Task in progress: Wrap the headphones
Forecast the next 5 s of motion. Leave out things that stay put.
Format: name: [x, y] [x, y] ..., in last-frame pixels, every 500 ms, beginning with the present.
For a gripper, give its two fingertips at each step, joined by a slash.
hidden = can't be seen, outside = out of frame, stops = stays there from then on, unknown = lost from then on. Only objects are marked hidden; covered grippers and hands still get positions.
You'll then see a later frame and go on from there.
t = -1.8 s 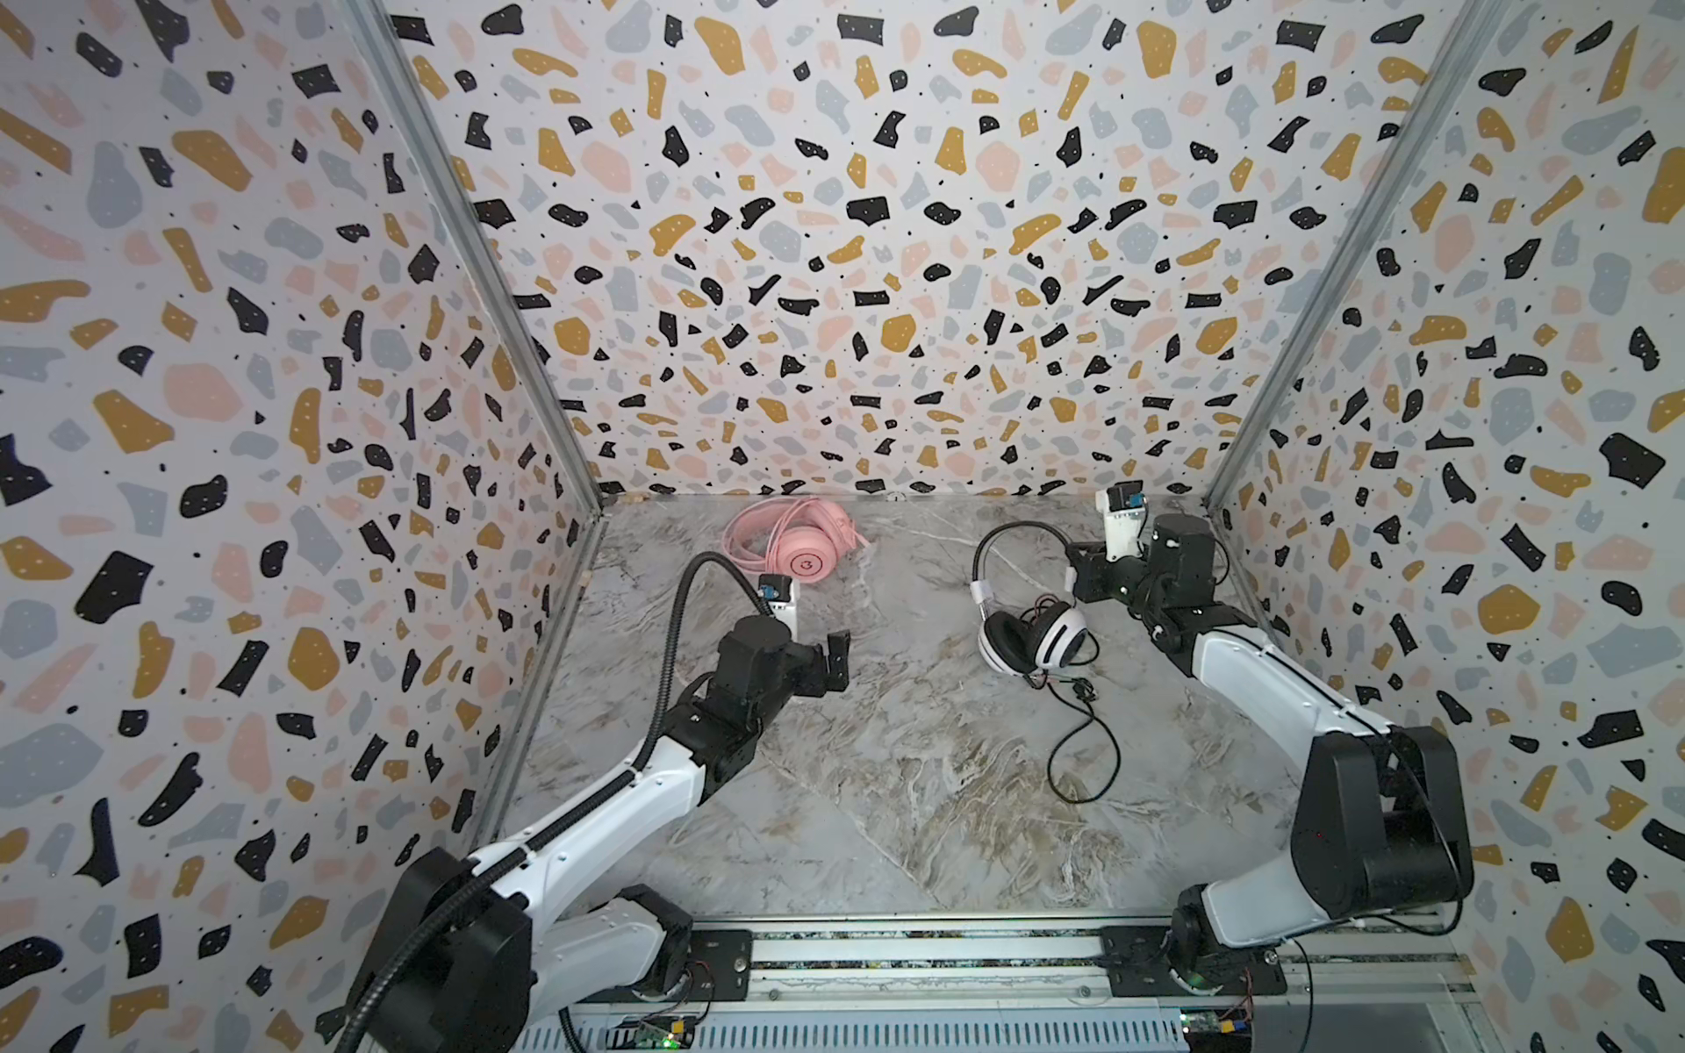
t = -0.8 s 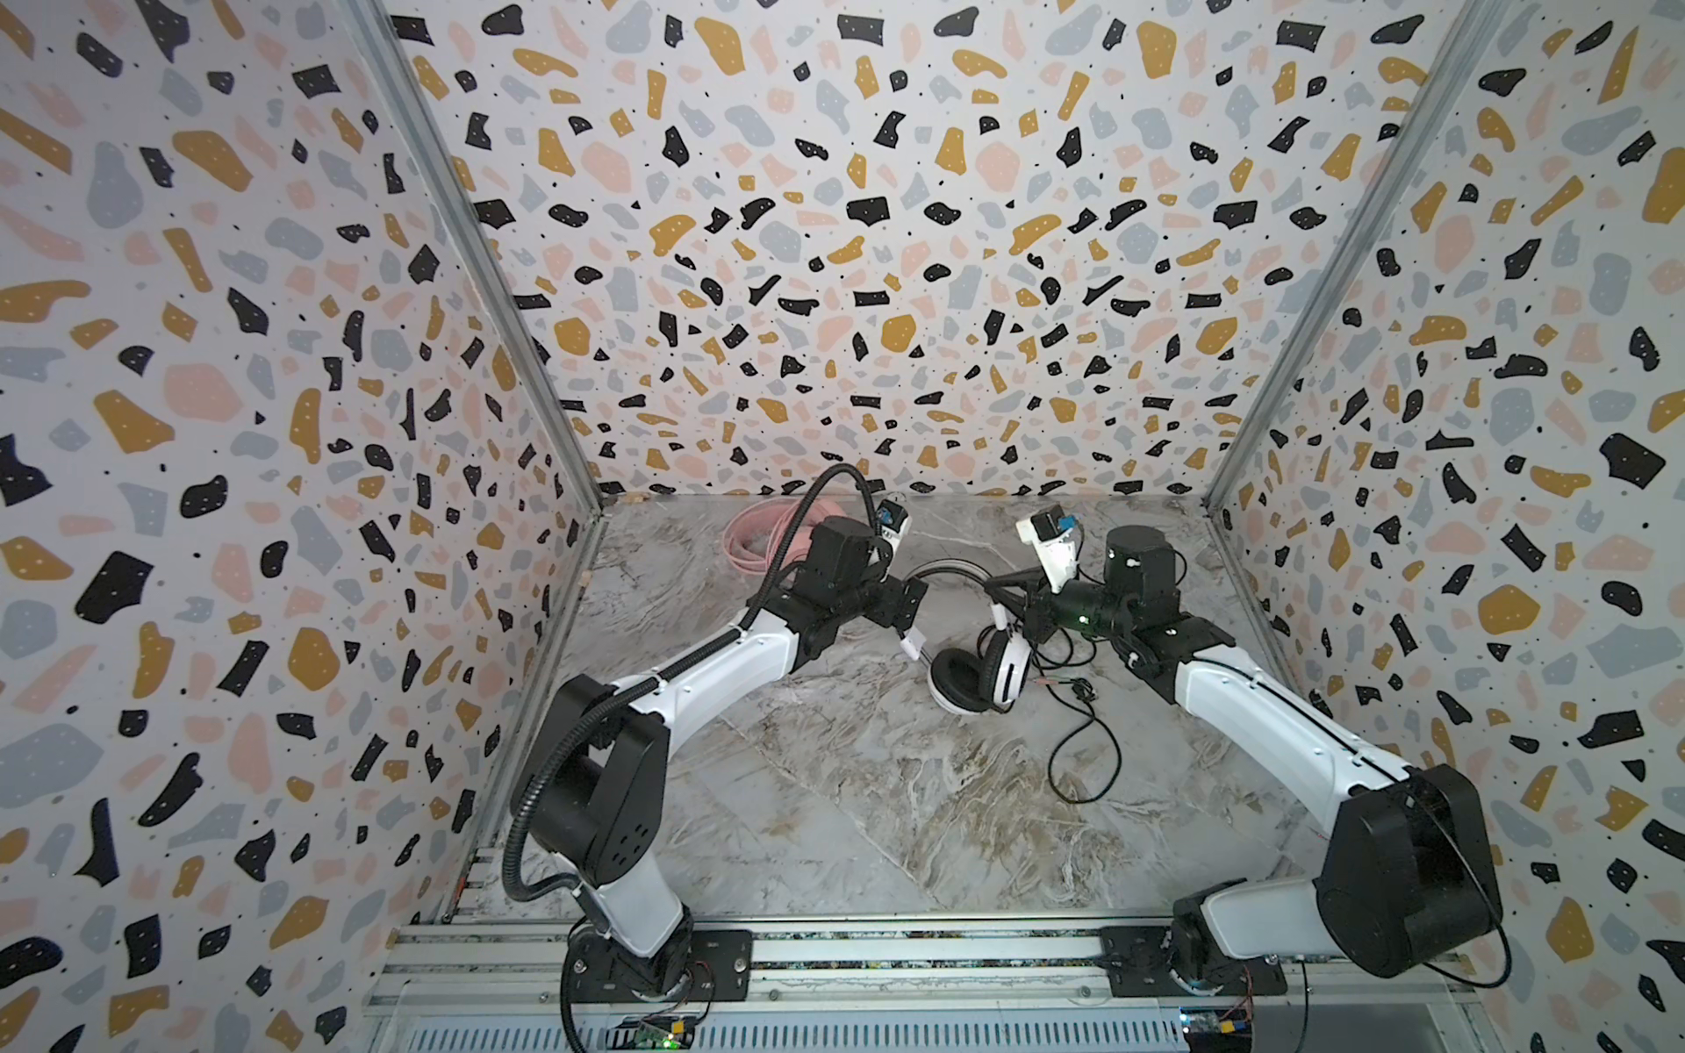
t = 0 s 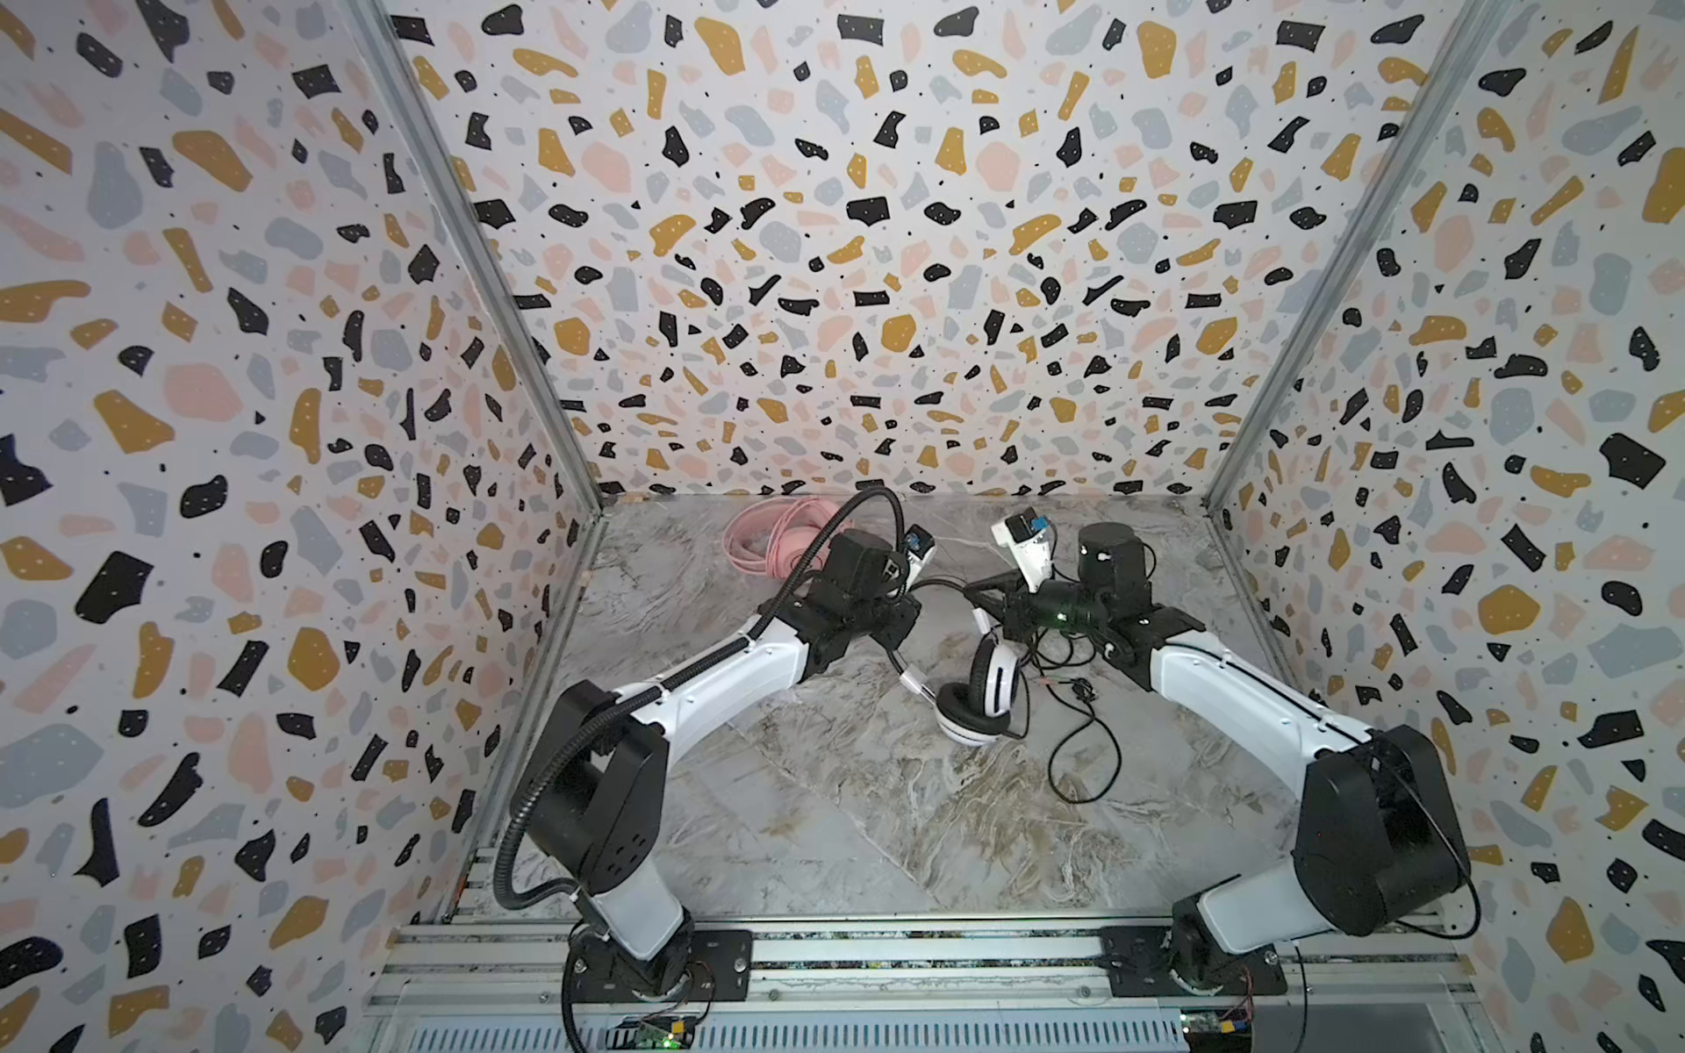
white and black headphones: [966, 674] [953, 663] [945, 671] [946, 673] [935, 695] [920, 690] [900, 630] [879, 566] [869, 523] [858, 490] [849, 472]
robot's left gripper: [906, 592]/[911, 595] [900, 580]/[925, 599] [863, 582]/[901, 613] [876, 577]/[909, 615] [894, 593]/[907, 610] [892, 614]/[894, 616] [842, 524]/[844, 525] [807, 492]/[809, 493] [804, 454]/[806, 455] [785, 414]/[787, 415] [777, 407]/[780, 408]
robot's right gripper: [963, 594]/[963, 593] [955, 599]/[955, 599] [953, 607]/[953, 606] [950, 610]/[951, 609] [939, 622]/[939, 622] [948, 599]/[959, 585] [1011, 570]/[1038, 565] [1014, 613]/[1044, 625] [1003, 630]/[1022, 662] [1005, 634]/[1011, 674] [1020, 641]/[1022, 682]

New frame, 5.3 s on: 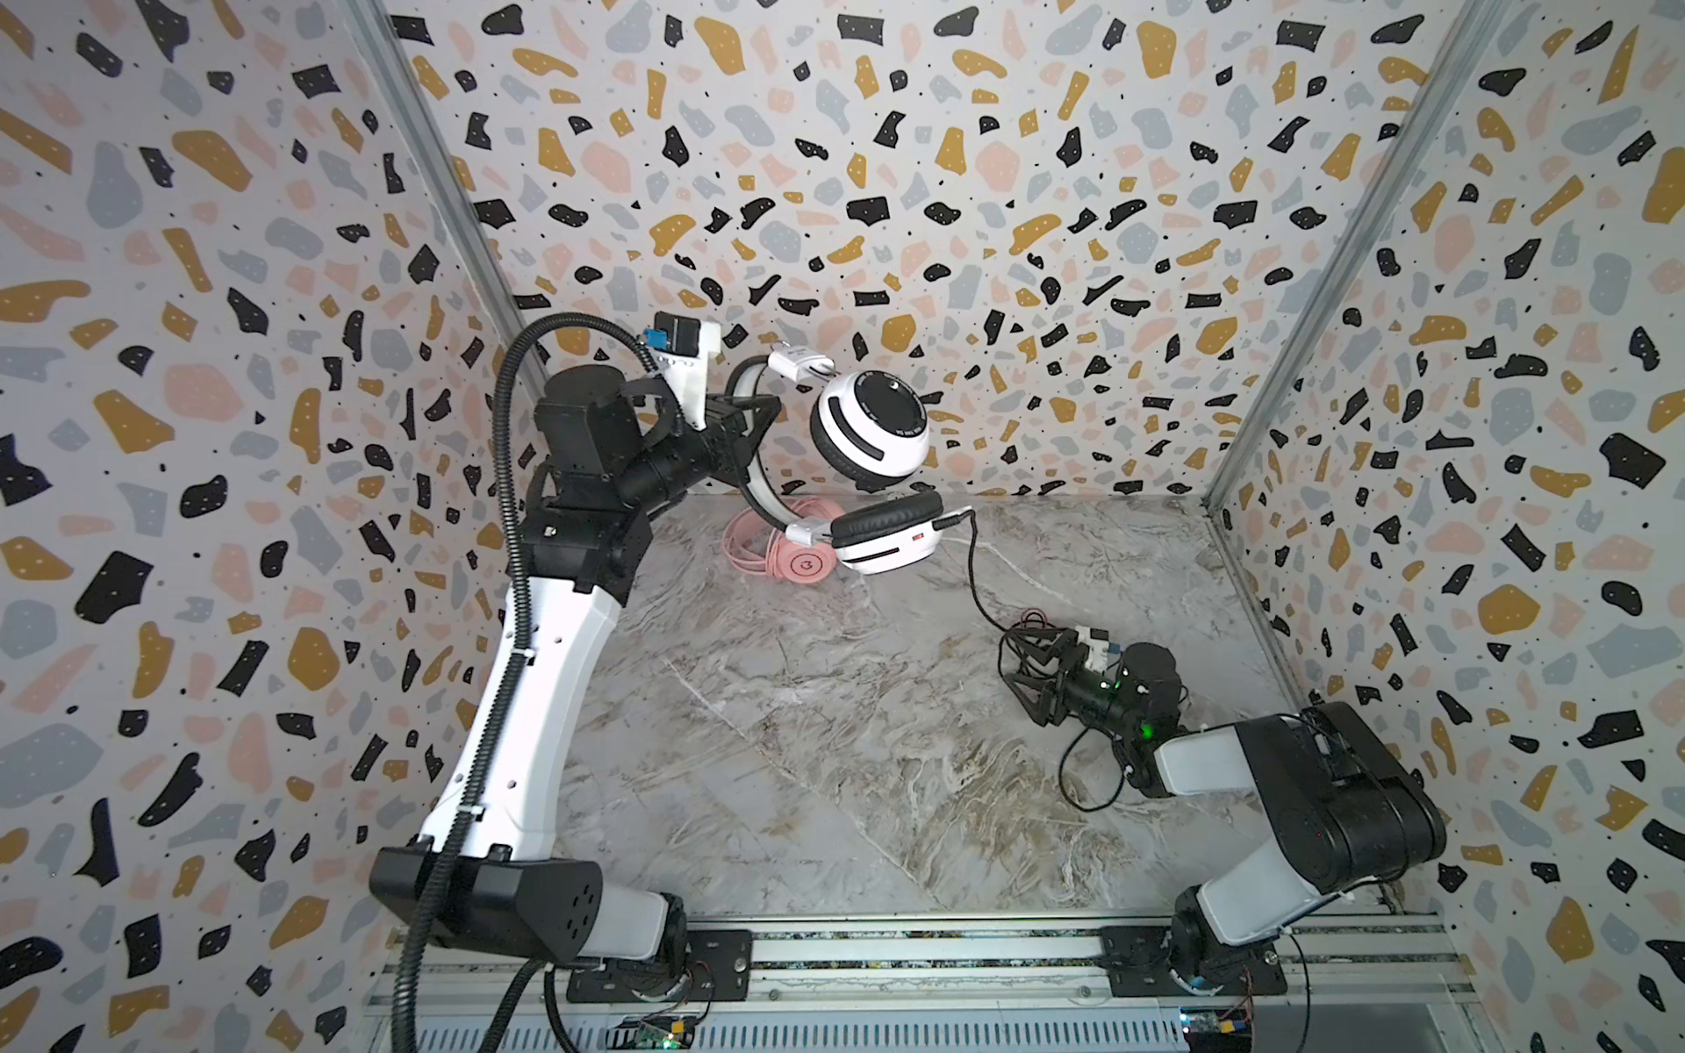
white and black headphones: [848, 469] [840, 461] [842, 479] [840, 487] [856, 514] [909, 582] [985, 675] [995, 674] [982, 627] [906, 545] [872, 517]
robot's left gripper: [777, 403]/[779, 404] [772, 392]/[775, 393] [780, 406]/[782, 407] [779, 406]/[781, 407] [788, 430]/[790, 431] [865, 531]/[867, 532] [931, 617]/[933, 619] [916, 628]/[918, 629] [900, 605]/[902, 605] [838, 565]/[840, 564] [799, 533]/[801, 532]
robot's right gripper: [1009, 634]/[1005, 676] [1004, 646]/[996, 679] [1001, 633]/[1000, 638] [996, 608]/[991, 626] [1005, 602]/[1004, 603] [1039, 469]/[1039, 469] [1019, 453]/[1020, 453] [976, 457]/[976, 457] [960, 534]/[961, 535] [950, 576]/[950, 576] [963, 586]/[964, 586]

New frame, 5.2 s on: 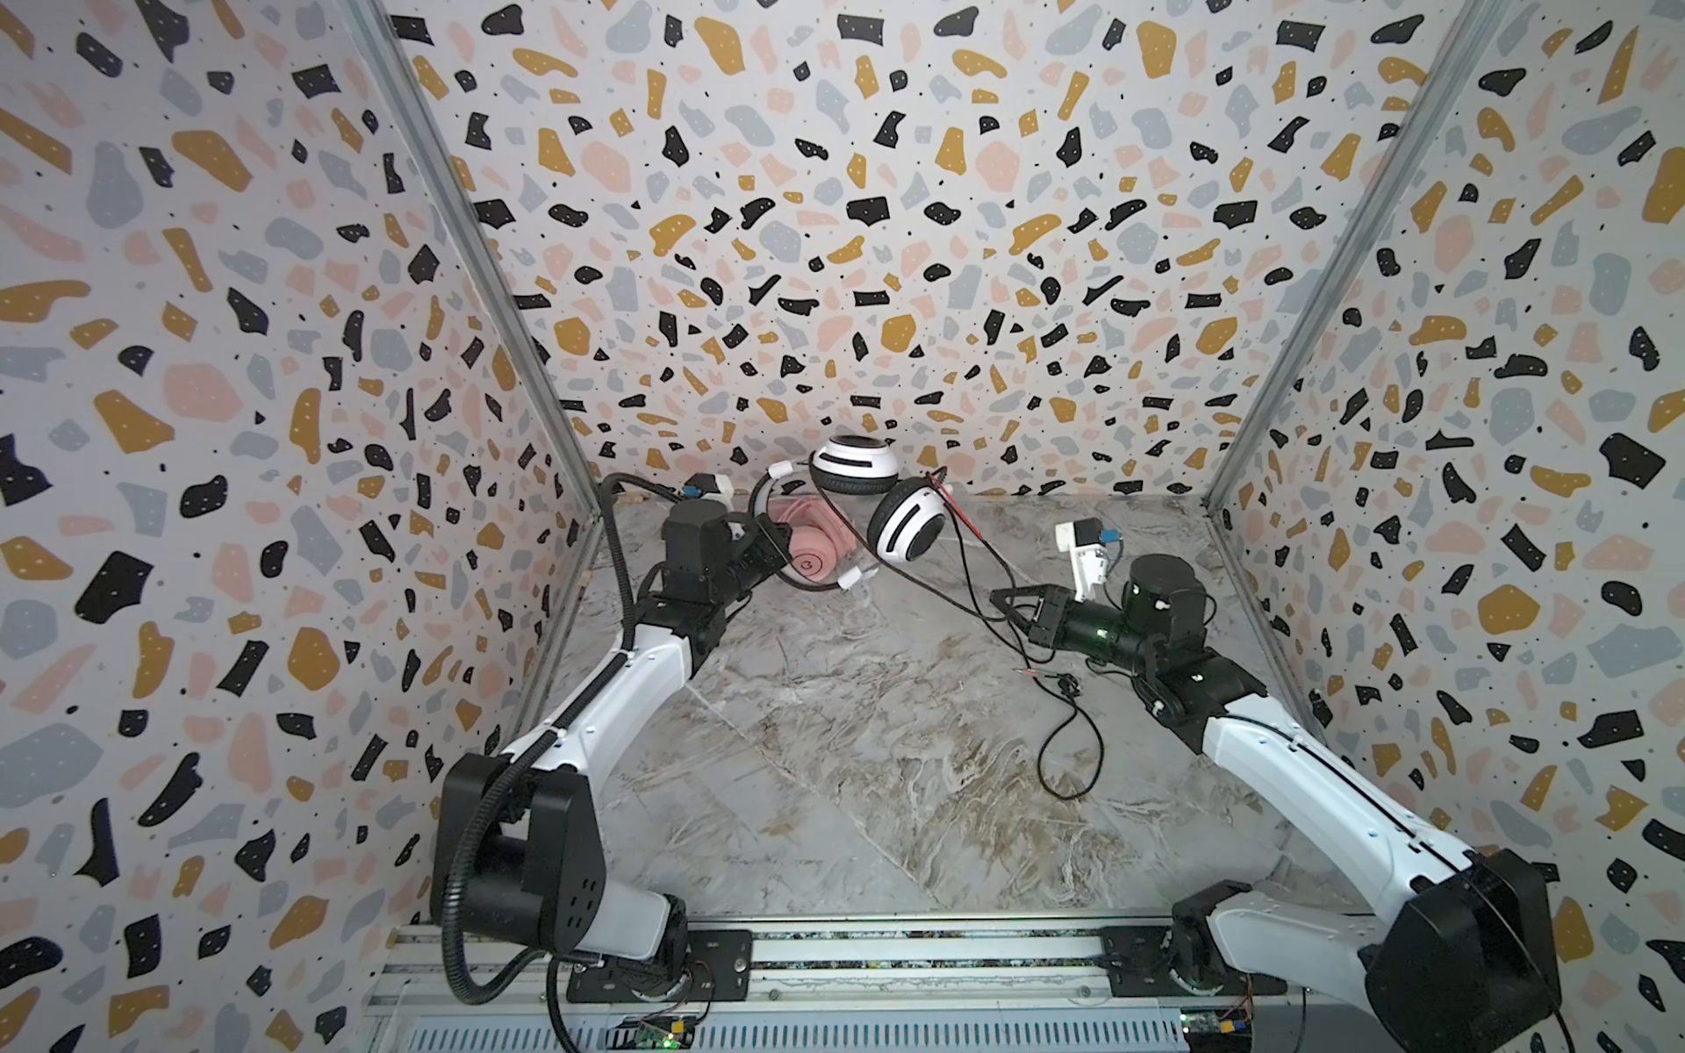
white and black headphones: [858, 505] [852, 515] [850, 533] [847, 516] [866, 516] [873, 549] [868, 554] [866, 530] [864, 500] stops
robot's left gripper: [787, 528]/[789, 527] [775, 529]/[777, 528] [769, 549]/[771, 548] [760, 530]/[762, 530] [791, 508]/[793, 507] [829, 524]/[831, 524] [827, 515]/[829, 515] [824, 485]/[826, 486] [823, 464]/[824, 464] stops
robot's right gripper: [992, 596]/[993, 596] [1015, 562]/[1016, 562] [1025, 477]/[1025, 478] [979, 545]/[979, 545] [989, 578]/[989, 578] [965, 564]/[969, 569] [961, 572]/[967, 588] [947, 604]/[951, 627] [1007, 627]/[1023, 648] [999, 661]/[1018, 679] [988, 646]/[990, 647]

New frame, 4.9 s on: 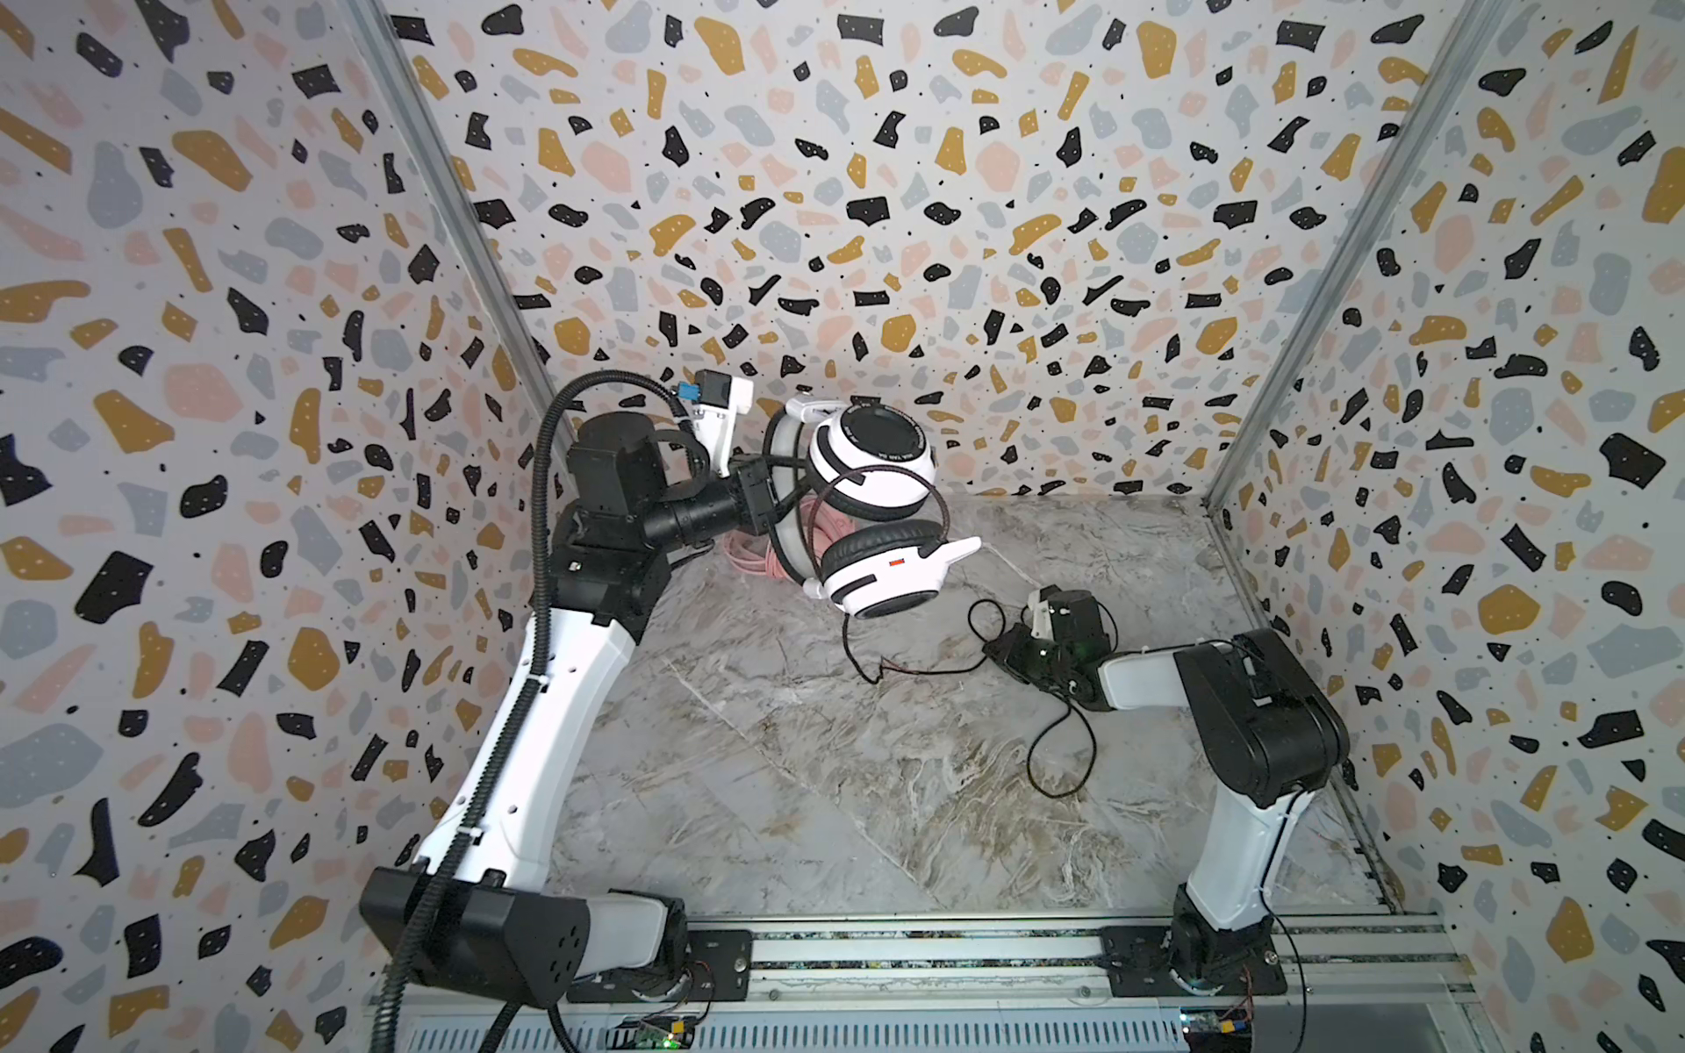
white and black headphones: [864, 508] [864, 516] [898, 595] [924, 659] [933, 704] [943, 725] [941, 672] [918, 555] [882, 445] [873, 389] [876, 385]
robot's left gripper: [821, 468]/[822, 468] [822, 482]/[824, 482] [852, 557]/[853, 557] [880, 635]/[882, 636] [855, 684]/[856, 684] [870, 692]/[872, 693] [865, 658]/[867, 659] [845, 568]/[846, 567] [808, 471]/[809, 470] [832, 451]/[833, 450] [815, 435]/[816, 434]
robot's right gripper: [987, 648]/[992, 653] [991, 634]/[992, 635] [1028, 475]/[1029, 476] [1093, 333]/[1094, 334] [1106, 312]/[1107, 312] [1092, 270]/[1092, 270] [1057, 304]/[1058, 304] [1087, 359]/[1087, 359] [1128, 427]/[1129, 427] [1024, 496]/[1024, 496] [1065, 549]/[1066, 549]

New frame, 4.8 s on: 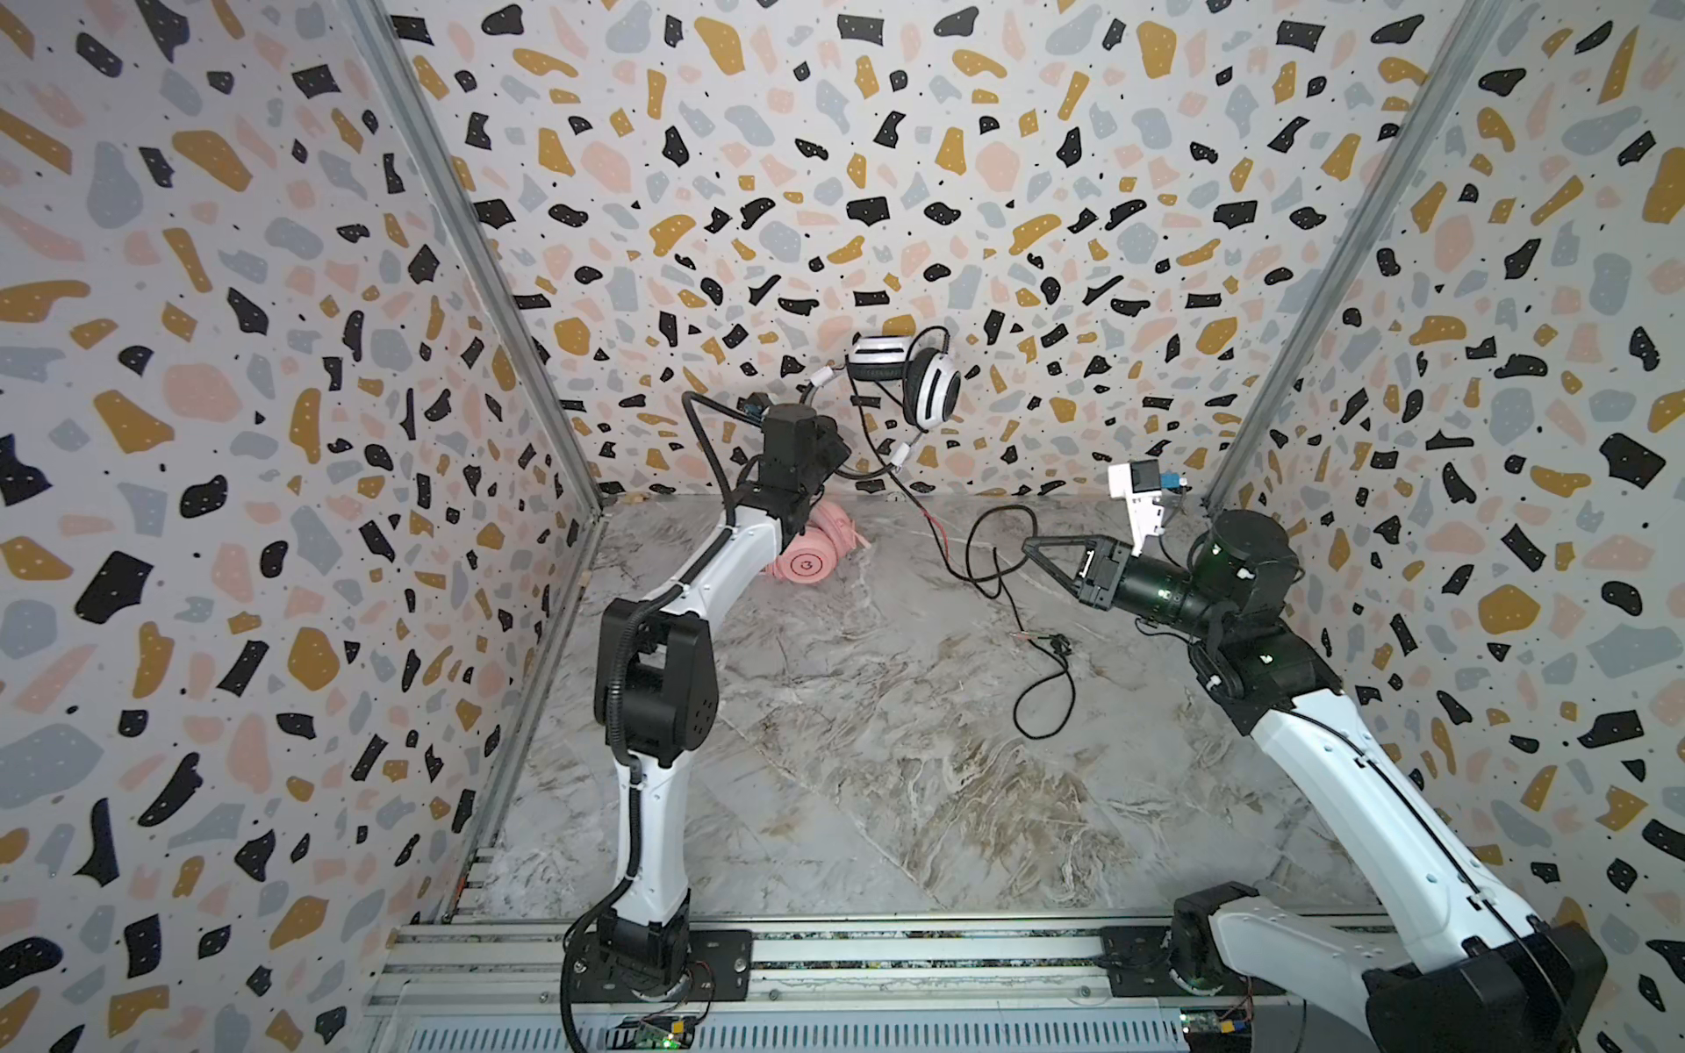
white and black headphones: [893, 392] [842, 371] [899, 496] [949, 599] [984, 643] [994, 660] [942, 572] [888, 543] [838, 516] [828, 493] [834, 484]
robot's left gripper: [832, 436]/[834, 435] [790, 422]/[791, 420] [833, 458]/[834, 457] [900, 588]/[902, 589] [931, 627]/[933, 628] [908, 618]/[910, 619] [848, 566]/[853, 566] [785, 544]/[790, 543] [718, 524]/[720, 522] [720, 512]/[722, 510] [740, 512]/[741, 510]
robot's right gripper: [1026, 542]/[1026, 542] [1093, 556]/[1094, 557] [1084, 529]/[1084, 530] [1089, 446]/[1090, 447] [1069, 435]/[1070, 435] [1019, 465]/[1019, 465] [1000, 540]/[1001, 540] [992, 549]/[994, 549] [935, 580]/[935, 579] [895, 587]/[896, 586] [882, 601]/[882, 601]

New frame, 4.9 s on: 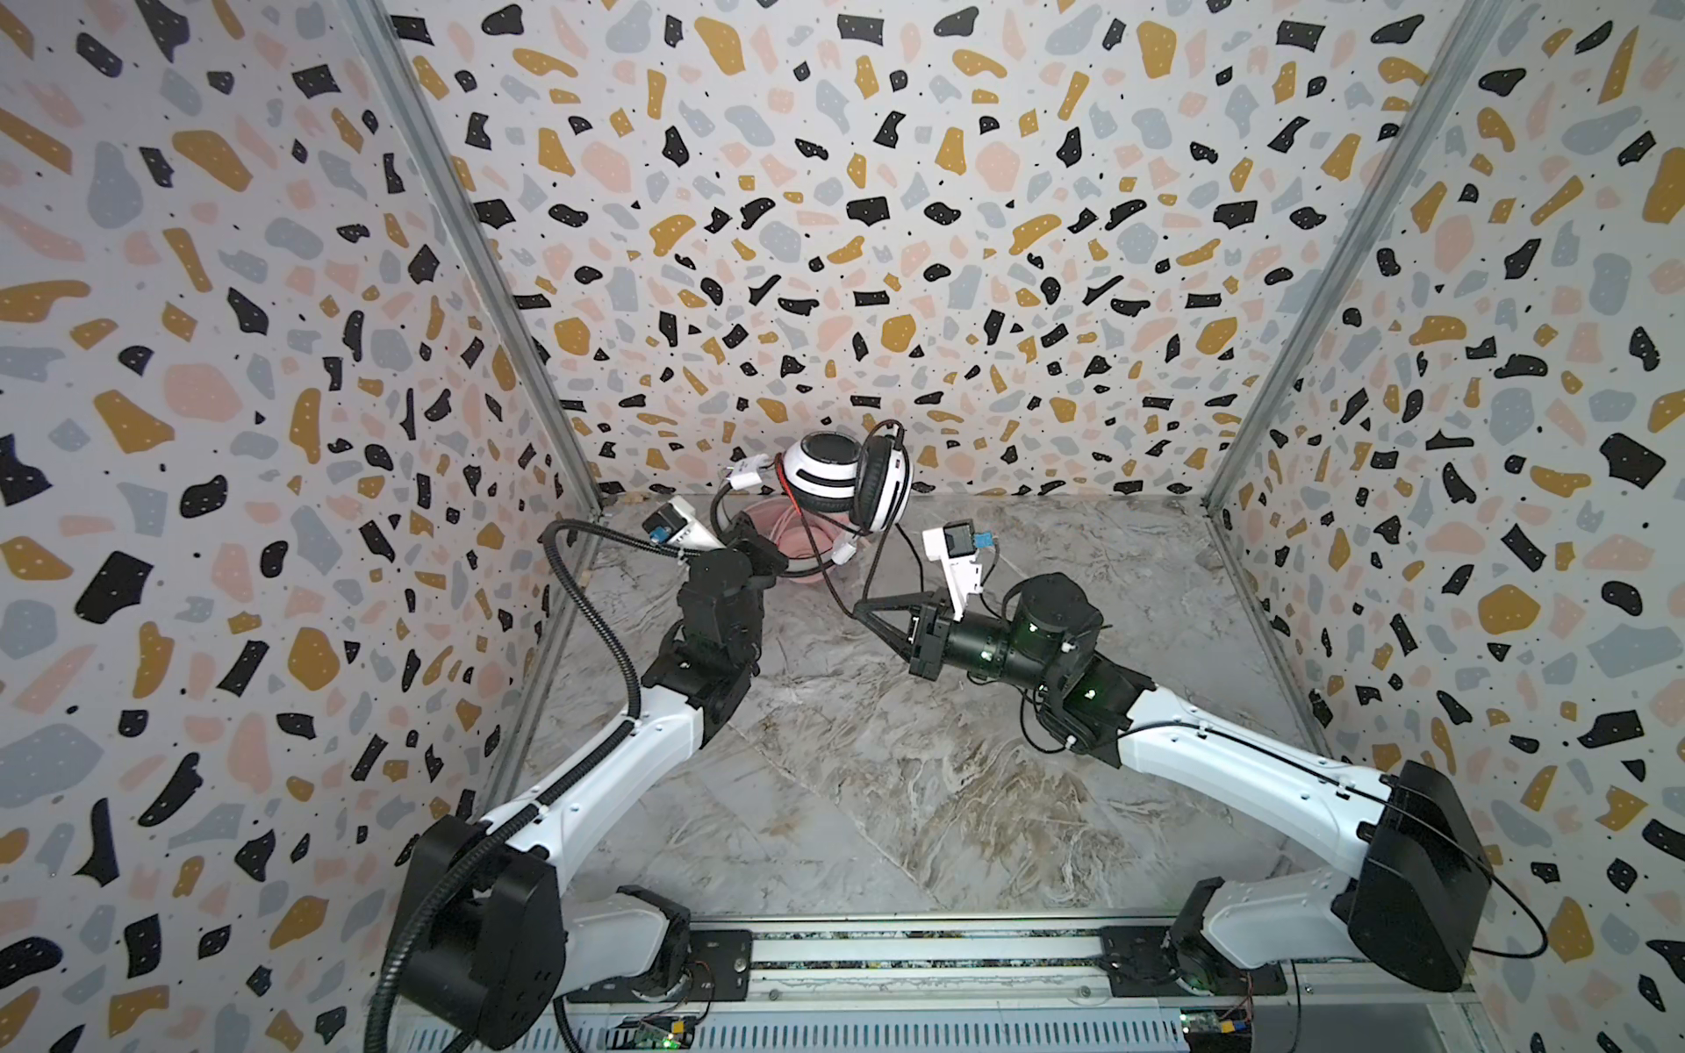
white and black headphones: [832, 487] [841, 474] [850, 461] [865, 479] [875, 493] [877, 504] [879, 526] [886, 550] [896, 577] [906, 603] [907, 668]
robot's left gripper: [740, 515]/[741, 514] [737, 499]/[739, 497] [739, 459]/[742, 458] [758, 475]/[760, 474] [766, 486]/[768, 485] [771, 490]/[773, 490] [779, 516]/[782, 516] [754, 516]/[757, 515] [792, 509]/[794, 508] [834, 546]/[836, 546] [818, 619]/[820, 620]
robot's right gripper: [857, 607]/[857, 607] [924, 590]/[931, 587] [934, 582]/[956, 572] [907, 573]/[934, 561] [921, 566]/[925, 565] [960, 489]/[962, 488] [1037, 293]/[1039, 292] [1022, 405]/[1024, 404] [1053, 392]/[1055, 391] [1078, 316]/[1080, 316] [1091, 281]/[1094, 282]

